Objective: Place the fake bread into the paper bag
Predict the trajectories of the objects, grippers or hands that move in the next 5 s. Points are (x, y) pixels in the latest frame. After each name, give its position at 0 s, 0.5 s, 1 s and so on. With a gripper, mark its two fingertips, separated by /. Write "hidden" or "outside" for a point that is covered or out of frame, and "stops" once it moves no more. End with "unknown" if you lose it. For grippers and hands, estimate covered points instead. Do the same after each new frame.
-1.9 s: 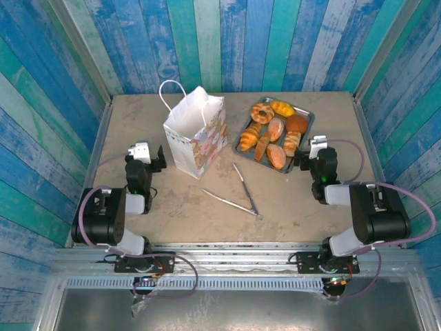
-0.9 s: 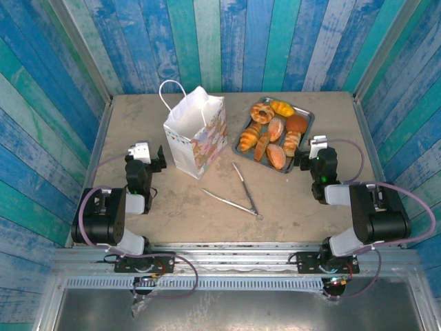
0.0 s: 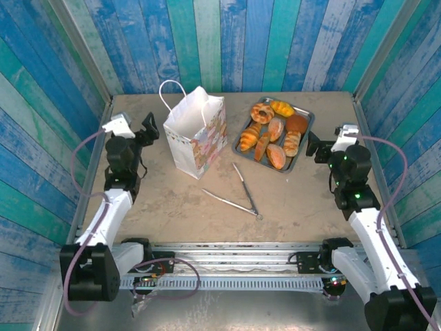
white paper bag: (196, 133) (196, 133) (196, 133) (196, 133) (196, 133) (194, 131) (188, 126) stops
robot's left gripper: (130, 121)/(151, 114) (138, 96)/(160, 93) (153, 112)/(175, 109) (165, 115)/(180, 114) (171, 113)/(177, 113) (171, 116)/(171, 116) (160, 119)/(160, 119) stops
robot's right gripper: (311, 133)/(338, 134) (295, 141)/(317, 142) (295, 143)/(317, 143) (296, 142)/(318, 143) (295, 144)/(318, 144) (281, 154)/(305, 148) (240, 202)/(255, 180) (241, 218)/(257, 198) (237, 214)/(253, 196) (234, 208)/(251, 193) (231, 208)/(247, 192)

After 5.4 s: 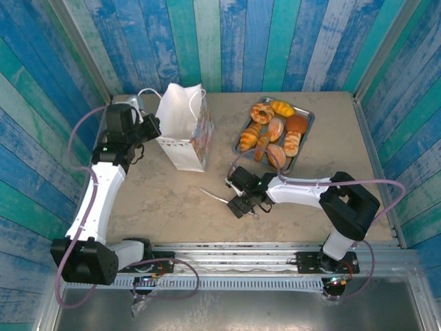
white paper bag: (185, 127) (185, 127) (185, 128) (188, 129) (197, 136) (199, 139) stops
metal tongs: (236, 194) (237, 192) (238, 189) (262, 164) (282, 152) (277, 148) (275, 147) (276, 147) (279, 144) (274, 133) (259, 120)
brown bread slice: (262, 146) (262, 146) (262, 146) (262, 146) (262, 146) (262, 146) (263, 146) (264, 147) (269, 136) (256, 115) (233, 86)
robot's left gripper: (158, 120)/(159, 120) (158, 120)/(159, 120) (159, 120)/(159, 120) (160, 121)/(160, 121) (170, 128)/(170, 128) (171, 133)/(175, 132) (158, 132)/(179, 128) (152, 129)/(174, 126) (141, 125)/(166, 121) (152, 110)/(175, 110) (166, 127)/(183, 126)
robot's right gripper: (234, 209)/(251, 193) (231, 207)/(247, 193) (239, 201)/(249, 193) (257, 175)/(269, 171) (288, 156)/(301, 155) (273, 155)/(285, 155) (268, 155)/(280, 155) (271, 155)/(277, 155) (277, 151)/(282, 150) (272, 143)/(278, 141) (264, 128)/(270, 125)

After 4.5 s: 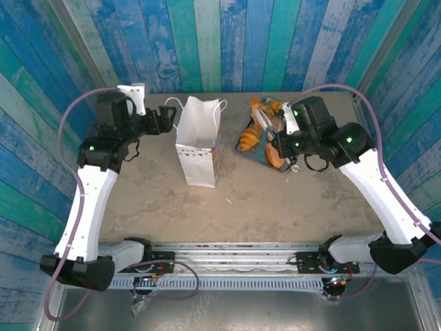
metal tongs: (274, 133) (259, 120) (223, 128) (216, 138) (218, 137) (220, 134) (222, 132) (261, 132) (298, 148) (294, 161) (291, 168)
brown bread slice: (256, 115) (233, 86) (196, 98) (195, 117) (198, 126) (201, 134) (203, 141) stops
robot's left gripper: (151, 110)/(175, 110) (166, 127)/(183, 126) (173, 131)/(183, 129) (175, 134)/(181, 133) (174, 132)/(180, 131) (174, 132)/(180, 131) (174, 132)/(181, 131) (171, 131)/(184, 128) (157, 124)/(176, 122) (150, 123)/(172, 120) (149, 122)/(171, 120)
robot's right gripper: (273, 143)/(278, 142) (265, 128)/(270, 125) (219, 138)/(225, 135) (214, 146)/(220, 143) (221, 148)/(228, 144) (220, 148)/(230, 142) (220, 144)/(231, 137) (252, 134)/(262, 130) (293, 153)/(304, 153) (293, 177)/(306, 176) (286, 176)/(299, 176)

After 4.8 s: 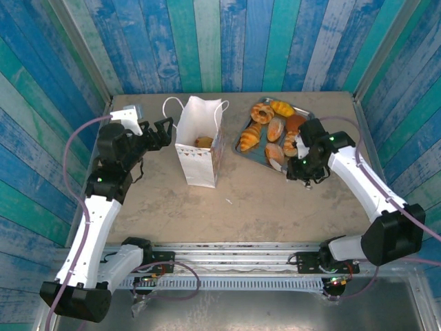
metal tongs: (291, 169) (289, 167) (287, 165) (287, 165) (287, 162) (295, 150) (292, 141) (273, 141) (242, 143) (220, 142) (222, 145)
oval sugared bread: (274, 155) (274, 155) (274, 155) (274, 155) (276, 150) (280, 131) (273, 112) (247, 108) (211, 113) (194, 117) (198, 123)
robot's left gripper: (149, 122)/(171, 120) (148, 122)/(171, 119) (148, 122)/(171, 119) (148, 123)/(171, 119) (147, 122)/(170, 119) (152, 125)/(175, 122) (165, 132)/(183, 129) (172, 130)/(184, 128) (175, 127)/(181, 125) stops
robot's right gripper: (288, 177)/(301, 176) (285, 174)/(299, 175) (284, 171)/(297, 172) (284, 171)/(295, 171) (287, 168)/(296, 169) (293, 159)/(303, 159) (292, 149)/(302, 147) (276, 149)/(285, 146) (239, 151)/(248, 146) (221, 151)/(230, 146) (223, 154)/(232, 148)

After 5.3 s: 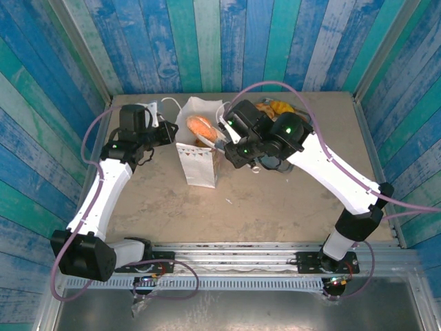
metal tongs: (225, 148) (227, 148) (227, 144) (227, 136) (245, 129) (293, 130) (308, 142) (303, 146) (298, 149) (296, 149) (293, 148)
robot's left gripper: (174, 128)/(178, 127) (174, 128)/(177, 127) (174, 128)/(178, 127) (176, 128)/(179, 127) (171, 127)/(183, 125) (149, 123)/(171, 119) (138, 128)/(163, 125) (140, 125)/(166, 127) (139, 125)/(165, 127) (137, 124)/(161, 126) (136, 124)/(161, 126)
robot's right gripper: (227, 156)/(236, 150) (230, 159)/(240, 151) (228, 156)/(241, 147) (225, 150)/(237, 142) (242, 136)/(256, 129) (290, 138)/(305, 136) (303, 152)/(319, 153) (298, 158)/(314, 159) (293, 155)/(309, 155) (291, 156)/(306, 156) (289, 157)/(302, 156)

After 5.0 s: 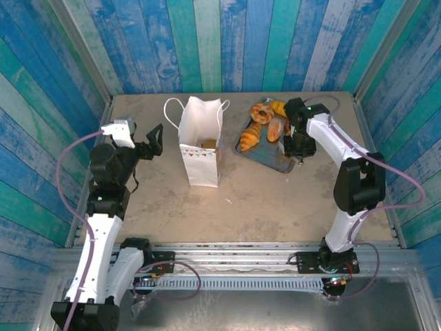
metal tongs: (293, 148) (293, 148) (294, 150) (297, 149) (291, 145) (277, 138) (247, 131) (223, 128) (222, 134) (223, 139) (223, 139)
striped bread roll: (291, 144) (289, 144) (288, 145) (289, 135) (278, 125) (256, 114) (222, 107) (195, 103) (199, 114) (203, 122) (210, 132)
robot's left gripper: (136, 124)/(161, 126) (136, 124)/(160, 126) (135, 124)/(160, 125) (134, 118)/(158, 113) (143, 128)/(164, 122) (155, 131)/(174, 125) (168, 129)/(183, 125) (173, 133)/(183, 129) stops
robot's right gripper: (289, 157)/(302, 156) (290, 157)/(300, 156) (291, 159)/(300, 158) (295, 158)/(303, 158) (289, 151)/(298, 150) (281, 145)/(289, 142) (247, 131)/(256, 126) (221, 137)/(229, 131) (220, 142)/(228, 137) (223, 147)/(232, 141) (223, 148)/(235, 140)

